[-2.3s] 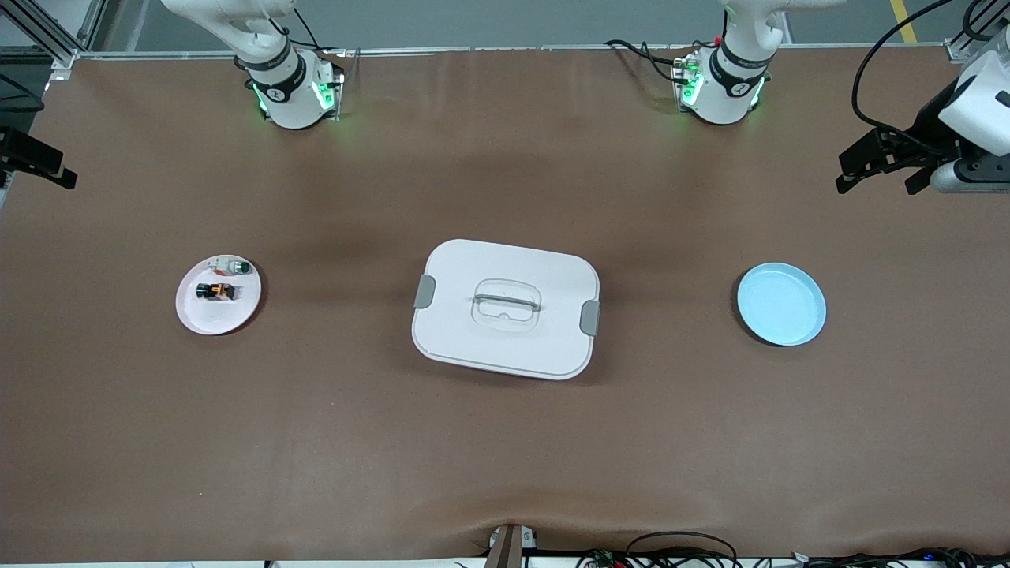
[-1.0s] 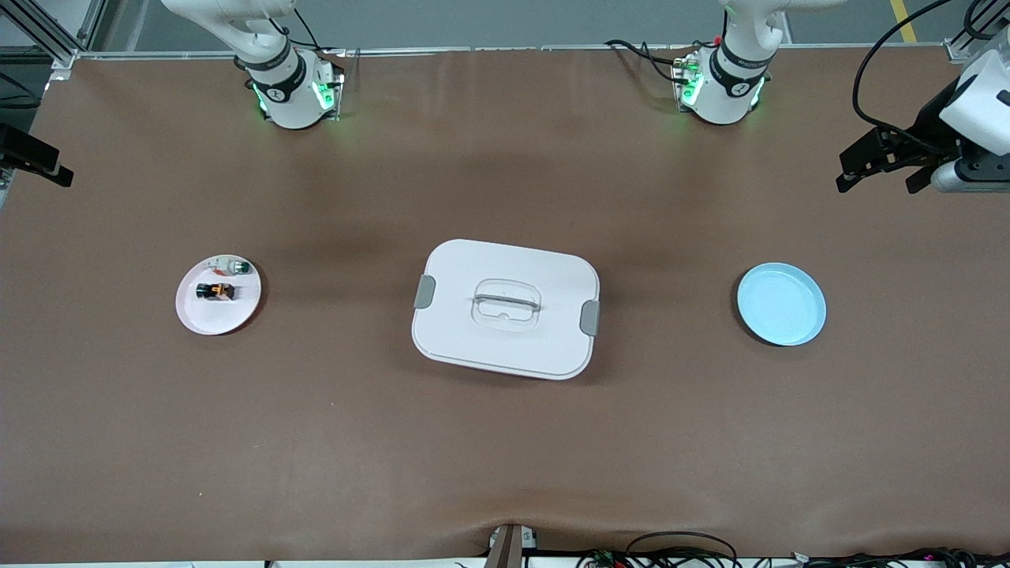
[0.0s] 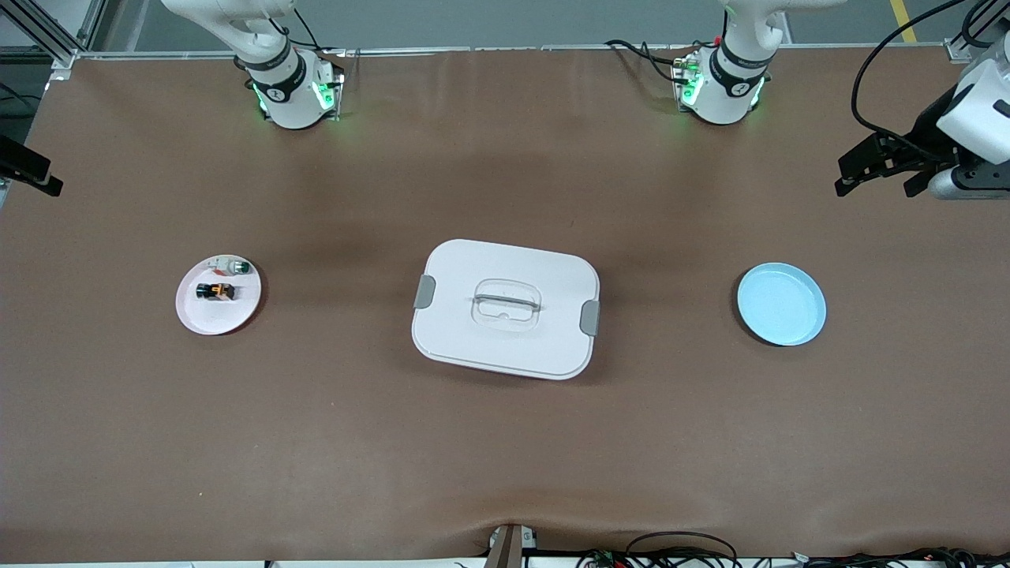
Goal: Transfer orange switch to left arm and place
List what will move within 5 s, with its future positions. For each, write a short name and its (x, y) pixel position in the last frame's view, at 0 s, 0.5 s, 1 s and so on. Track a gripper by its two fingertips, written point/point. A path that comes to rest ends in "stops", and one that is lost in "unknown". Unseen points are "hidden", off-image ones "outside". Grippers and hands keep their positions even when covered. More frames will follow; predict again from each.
robot's right gripper: outside/(58, 190) (16, 218)/(81, 221) (50, 241)/(110, 245) (95, 260)/(147, 265) (112, 270)/(158, 277) (133, 274)/(177, 280) (156, 272)/(198, 279) (167, 277)/(211, 282) (173, 279)/(216, 283) (183, 279)/(225, 283) (181, 289)/(224, 291)

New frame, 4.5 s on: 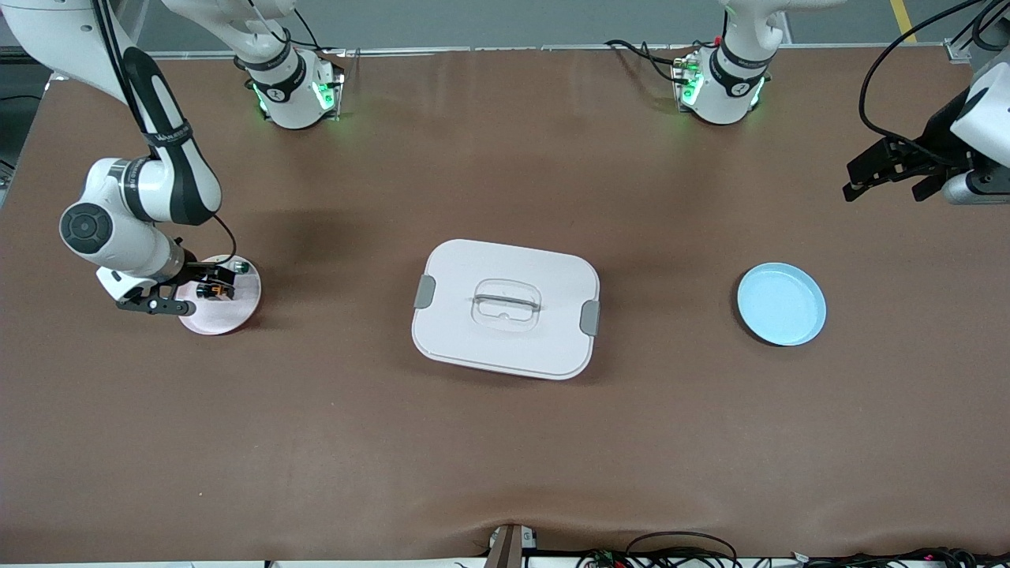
orange and black switch: (215, 292) (215, 292) (215, 292) (215, 292) (215, 292) (215, 292) (214, 291) (211, 289) (231, 288) (286, 290) (375, 275)
robot's right gripper: (183, 279)/(225, 283) (181, 289)/(224, 291) (182, 289)/(224, 291) (184, 287)/(226, 290) (190, 283)/(231, 285) (190, 285)/(232, 287) (196, 286)/(227, 288) (184, 285)/(215, 288) (198, 276)/(227, 287) (267, 263)/(293, 285) (372, 241)/(391, 272)

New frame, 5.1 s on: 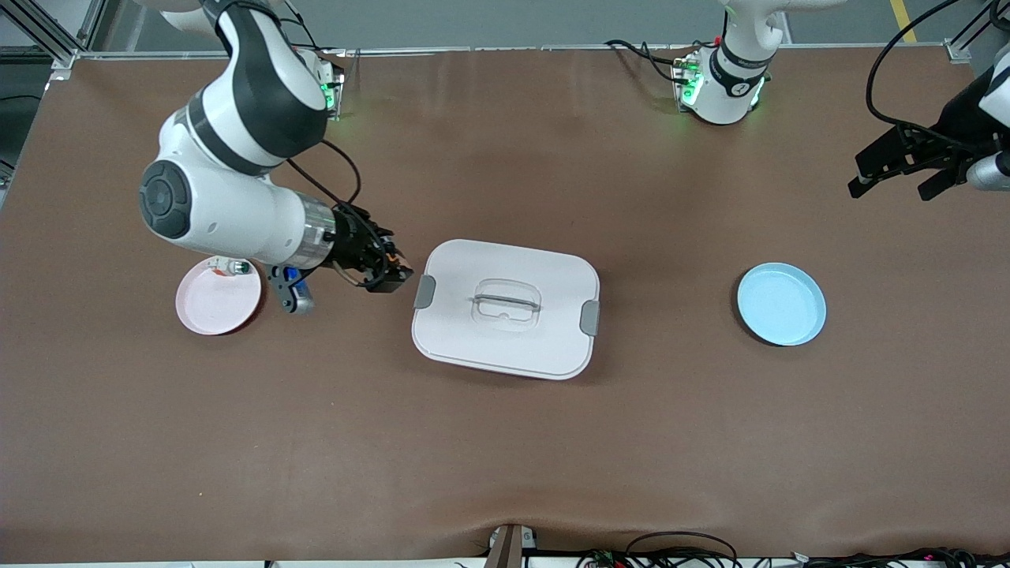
orange and black switch: (398, 270) (477, 276) (517, 271) (557, 266) (568, 265) (570, 268) (573, 271) (574, 273) stops
robot's left gripper: (853, 192)/(917, 195) (848, 177)/(898, 188) (819, 158)/(856, 180) (743, 188)/(771, 212) (662, 213)/(696, 236) (631, 239)/(665, 266) (591, 251)/(626, 279) (571, 254)/(605, 282) (560, 249)/(595, 278) (563, 259)/(580, 273) (564, 260)/(579, 273)
robot's right gripper: (393, 238)/(410, 272) (476, 246)/(484, 286) (546, 248)/(547, 292) (569, 233)/(569, 278) (576, 234)/(576, 280) (578, 237)/(577, 282) (581, 239)/(580, 284) stops

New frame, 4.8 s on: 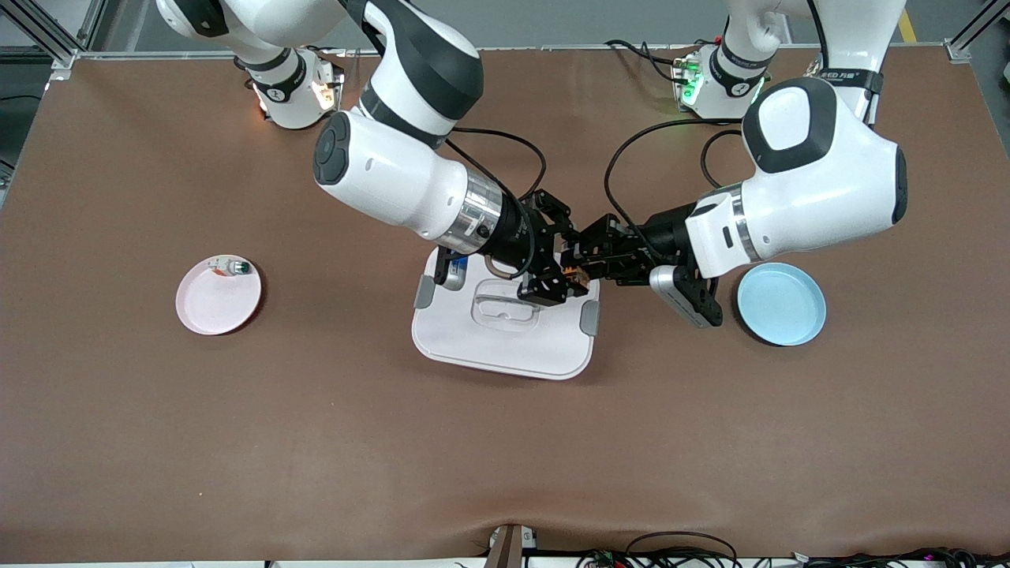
orange and black switch: (576, 278) (578, 280) (595, 271) (666, 230) (768, 187) (845, 186) (871, 183) (867, 208) (834, 252) (818, 266) (801, 278)
robot's left gripper: (564, 260)/(579, 273) (564, 261)/(580, 274) (575, 257)/(590, 271) (648, 207)/(666, 223) (756, 164)/(779, 177) (824, 172)/(848, 175) (885, 175)/(905, 163) (877, 233)/(886, 213) (834, 269)/(836, 249) (823, 277)/(823, 259) (806, 288)/(806, 270)
robot's right gripper: (586, 246)/(584, 291) (587, 241)/(584, 293) (588, 237)/(585, 297) (586, 238)/(584, 298) (540, 210)/(559, 263) (480, 215)/(519, 250) (421, 233)/(472, 246) (365, 272)/(419, 261) (302, 284)/(356, 267) (204, 267)/(262, 254) (167, 254)/(227, 244)

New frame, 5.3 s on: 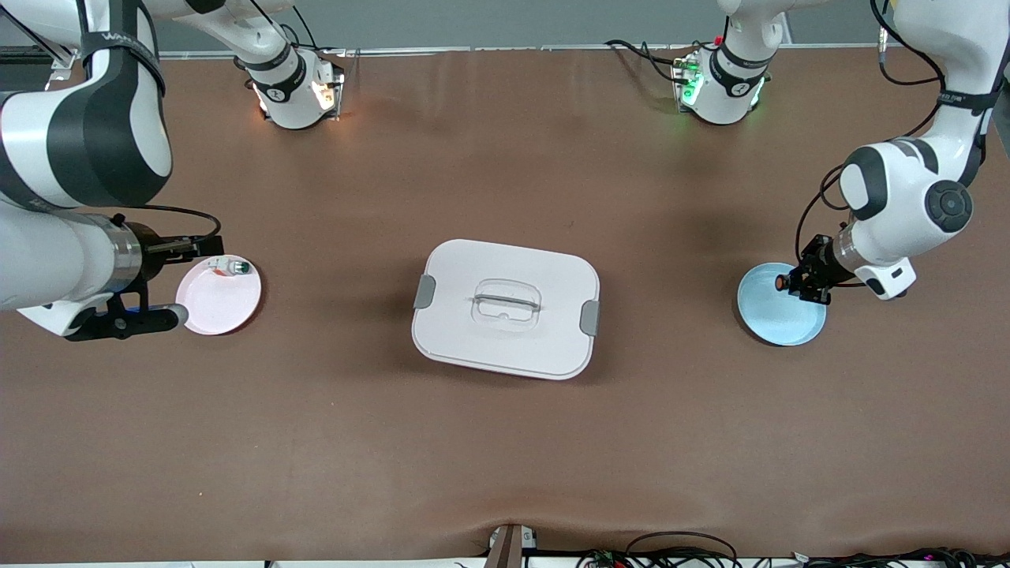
robot's left gripper: (794, 293)/(794, 276) (786, 300)/(788, 283) (785, 300)/(788, 283) (785, 303)/(787, 286) (785, 304)/(788, 285) (789, 318)/(794, 280) (788, 319)/(793, 280) (774, 317)/(790, 282) (761, 308)/(792, 286) (749, 301)/(790, 296) (761, 302)/(806, 299)
robot's right gripper: (152, 254)/(215, 246) (141, 259)/(202, 253) (122, 265)/(180, 262) (107, 247)/(164, 246) (94, 245)/(152, 246) (78, 238)/(136, 239) (58, 247)/(118, 248) (37, 233)/(101, 235) (39, 227)/(102, 228) (23, 219)/(87, 221) (25, 211)/(88, 214)

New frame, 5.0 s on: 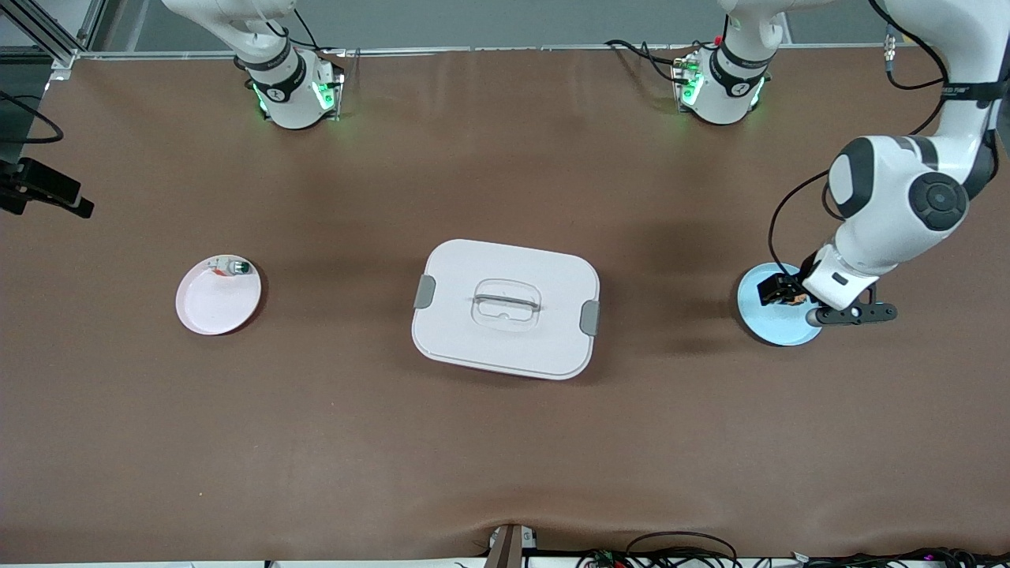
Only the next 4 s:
robot's left gripper: (763, 301)/(808, 299) (792, 293)/(843, 290) (802, 268)/(856, 266) (812, 244)/(870, 243) (831, 229)/(892, 228) (845, 217)/(910, 216) (847, 206)/(912, 204) stops

